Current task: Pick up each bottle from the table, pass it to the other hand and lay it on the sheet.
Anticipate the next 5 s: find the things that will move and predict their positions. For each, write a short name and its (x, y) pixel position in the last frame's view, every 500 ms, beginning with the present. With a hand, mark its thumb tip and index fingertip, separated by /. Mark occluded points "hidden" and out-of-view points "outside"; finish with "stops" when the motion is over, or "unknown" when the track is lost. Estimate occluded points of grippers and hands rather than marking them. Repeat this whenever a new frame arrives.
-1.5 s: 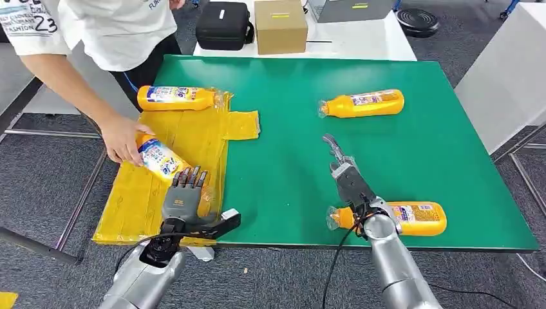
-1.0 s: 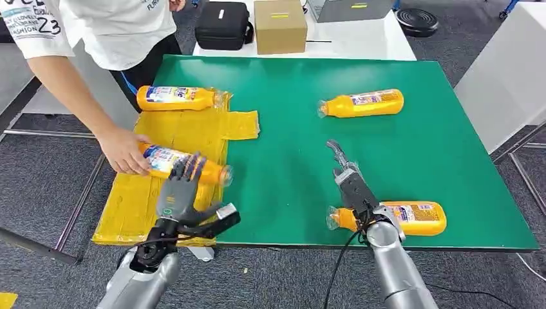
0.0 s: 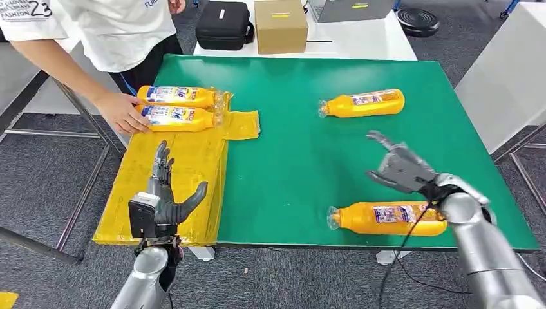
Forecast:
orange detergent bottle: (389, 219) (389, 219) (389, 219) (389, 219) (389, 219) (389, 219) (389, 220) (388, 219) (375, 209) (341, 184) (307, 161)
orange detergent bottle: (363, 104) (363, 104) (363, 104) (363, 104) (363, 104) (363, 104) (364, 104) (372, 105) (372, 105) (371, 126) (369, 179)
left robot hand: (205, 183)/(165, 142) (210, 178)/(171, 136) (215, 172)/(177, 130) (214, 173)/(176, 131) (213, 177)/(175, 135) (213, 180)/(176, 138) stops
right robot hand: (368, 173)/(368, 134) (386, 202)/(379, 156) (404, 231)/(391, 178) (405, 242)/(392, 190) (403, 242)/(392, 190) (398, 241)/(385, 190) (397, 240)/(385, 194) (394, 232)/(385, 200) (381, 222)/(374, 190) (348, 202)/(346, 168) (312, 184)/(317, 147)
human hand on the left: (145, 102)/(150, 124) (132, 77)/(134, 91) (119, 51)/(118, 58) (128, 46)/(127, 56) (142, 45)/(138, 52) (236, 46)/(229, 56) (338, 103)/(332, 122) (347, 95)/(344, 115) (347, 95)/(343, 118) (340, 117)/(335, 138) (322, 172)/(317, 188)
human hand on the right: (172, 9)/(177, 14) (183, 8)/(190, 11) (193, 7)/(202, 8) (195, 8)/(200, 12) (194, 8)/(199, 13) (192, 8)/(202, 10) outside outside outside outside outside

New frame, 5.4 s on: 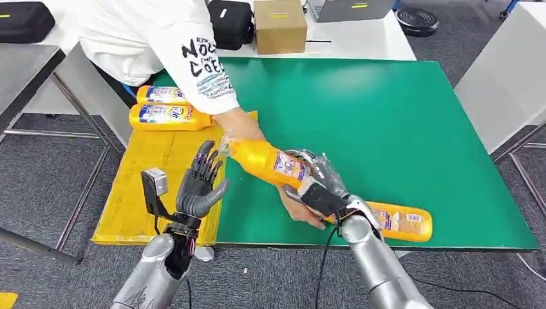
orange detergent bottle: (278, 167) (260, 175) (254, 177) (245, 180) (231, 180) (232, 184) (235, 185) (240, 186) (239, 186) (239, 185) (203, 155)
left robot hand: (227, 181)/(212, 143) (229, 187)/(218, 164) (229, 188)/(217, 160) (229, 187)/(215, 149) (228, 170)/(208, 131) (222, 160)/(201, 124) (231, 162)/(224, 130) (238, 162)/(229, 148) (237, 161)/(228, 146) (236, 160)/(227, 145) (209, 137)/(194, 123)
right robot hand: (284, 188)/(287, 152) (269, 195)/(269, 160) (262, 198)/(262, 163) (255, 201)/(253, 165) (245, 202)/(243, 165) (247, 207)/(243, 169) (249, 209)/(248, 172) (253, 209)/(252, 173) (258, 198)/(262, 157) (263, 187)/(273, 140) (275, 176)/(276, 136)
human hand on the left: (325, 213)/(324, 228) (314, 133)/(311, 164) (352, 178)/(365, 189) (337, 161)/(345, 172) (231, 11)/(226, 23) (165, 8)/(164, 16) (148, 8)/(145, 16) (136, 12)/(134, 20) stops

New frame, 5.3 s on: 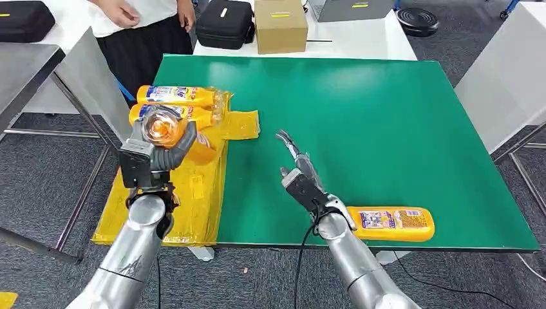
orange detergent bottle: (182, 137) (169, 122) (171, 151) (160, 165) (154, 178) (154, 178) (159, 186) (167, 192) stops
left robot hand: (193, 123)/(175, 109) (197, 111)/(166, 92) (201, 169)/(205, 132) (196, 183)/(203, 154) (191, 197)/(199, 170) (190, 196)/(199, 170) (196, 210)/(208, 183) (205, 220)/(218, 192) (212, 222)/(234, 186) (212, 222)/(236, 183) (208, 220)/(232, 184)
right robot hand: (282, 170)/(277, 134) (288, 166)/(283, 133) (325, 160)/(323, 127) (337, 163)/(334, 130) (344, 166)/(339, 133) (343, 166)/(339, 133) (344, 169)/(340, 135) (346, 172)/(342, 138) stops
human hand on the left: (138, 15)/(136, 24) (132, 21)/(129, 29) (117, 32)/(117, 40) (121, 29)/(121, 36) (123, 27)/(124, 34) (124, 27)/(126, 34) (128, 27)/(131, 35) (131, 28)/(133, 36) (132, 30)/(134, 38) (131, 31)/(133, 39) (137, 100)/(125, 117)
human hand on the right: (182, 26)/(189, 31) (184, 26)/(191, 31) (186, 26)/(193, 31) (186, 26)/(193, 31) (186, 26)/(193, 31) (186, 26)/(193, 32) (185, 26)/(192, 31) (185, 26)/(192, 31) (184, 26)/(191, 32) (183, 26)/(190, 31) (166, 15)/(173, 20)

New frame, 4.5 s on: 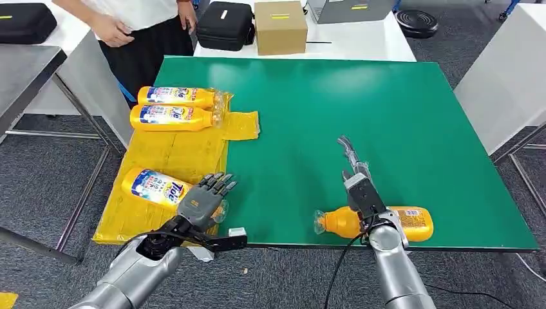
orange detergent bottle: (173, 192) (172, 192) (170, 192) (170, 187) (168, 184) (170, 165) (174, 143) stops
left robot hand: (212, 222)/(236, 183) (208, 220)/(232, 184) (200, 220)/(225, 187) (192, 223)/(220, 190) (188, 233)/(217, 199) (202, 218)/(216, 177) (219, 196)/(214, 147) (227, 203)/(202, 151) (219, 199)/(184, 149) (219, 192)/(183, 145) (219, 188)/(183, 142)
right robot hand: (344, 172)/(339, 139) (345, 175)/(340, 141) (348, 176)/(342, 143) (351, 172)/(345, 139) (353, 172)/(347, 138) (350, 168)/(345, 136) (346, 165)/(342, 133) (342, 183)/(344, 143) (373, 218)/(372, 164) (400, 250)/(388, 193) (407, 256)/(392, 201)
human hand on the left: (131, 31)/(133, 39) (137, 100)/(125, 117) (146, 157)/(124, 180) (145, 160)/(127, 185) (146, 156)/(128, 181) (142, 143)/(130, 167) (137, 128)/(133, 150) (116, 106)/(110, 121) (111, 85)/(110, 92) (121, 89)/(117, 94) (123, 91)/(117, 96)
human hand on the right: (183, 26)/(190, 31) (166, 15)/(173, 20) (152, 7)/(157, 11) (151, 8)/(157, 12) (155, 9)/(161, 13) (158, 9)/(164, 14) (161, 9)/(167, 14) (161, 13)/(168, 19) (164, 19)/(171, 25) (169, 22)/(176, 28) (165, 23)/(171, 31)

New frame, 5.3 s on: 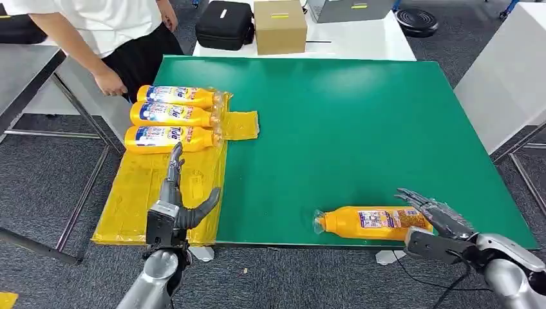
orange detergent bottle: (375, 223) (375, 223) (375, 223) (383, 228) (386, 231) (373, 217) (357, 197) (344, 174) (327, 167) (293, 176) (259, 186)
left robot hand: (218, 189)/(181, 143) (223, 189)/(187, 143) (224, 188)/(189, 143) (224, 188)/(189, 143) (223, 188)/(187, 143) (223, 189)/(186, 145) (223, 190)/(186, 146) (225, 188)/(189, 147) (226, 186)/(196, 147) (228, 184)/(206, 143) (230, 182)/(216, 140)
right robot hand: (406, 248)/(395, 195) (386, 246)/(380, 195) (383, 243)/(377, 194) (395, 248)/(386, 201) (399, 248)/(391, 215) (389, 237)/(382, 202) (372, 221)/(369, 184) (356, 202)/(362, 164) (339, 196)/(346, 158) (307, 203)/(310, 166) (275, 210)/(274, 174)
human hand on the left: (126, 90)/(120, 96) (131, 88)/(125, 94) (123, 87)/(117, 91) (119, 87)/(113, 91) (113, 86)/(107, 90) stops

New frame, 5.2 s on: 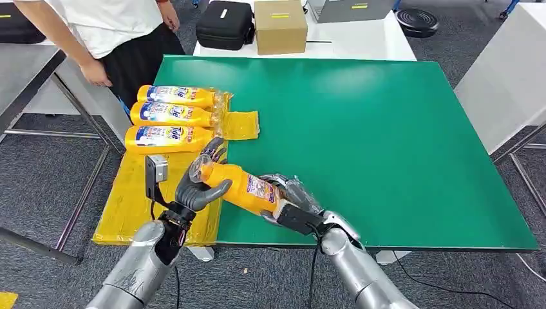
orange detergent bottle: (245, 190) (248, 189) (248, 183) (249, 174) (240, 175) (229, 179) (222, 174) (204, 153) (182, 125) (184, 118) (189, 137)
left robot hand: (230, 181)/(220, 138) (230, 177)/(226, 144) (228, 174)/(228, 153) (228, 166)/(224, 148) (224, 160)/(217, 144) (217, 154)/(208, 141) (211, 145)/(200, 135) (200, 128)/(186, 117) (198, 111)/(182, 96) (217, 109)/(203, 87) (224, 154)/(224, 115)
right robot hand: (263, 213)/(260, 178) (266, 214)/(263, 176) (268, 207)/(264, 169) (269, 197)/(274, 150) (272, 189)/(280, 144) (276, 182)/(284, 141) (282, 178)/(288, 141) (300, 170)/(309, 136) (328, 159)/(340, 126) (341, 156)/(355, 124) (360, 163)/(375, 131)

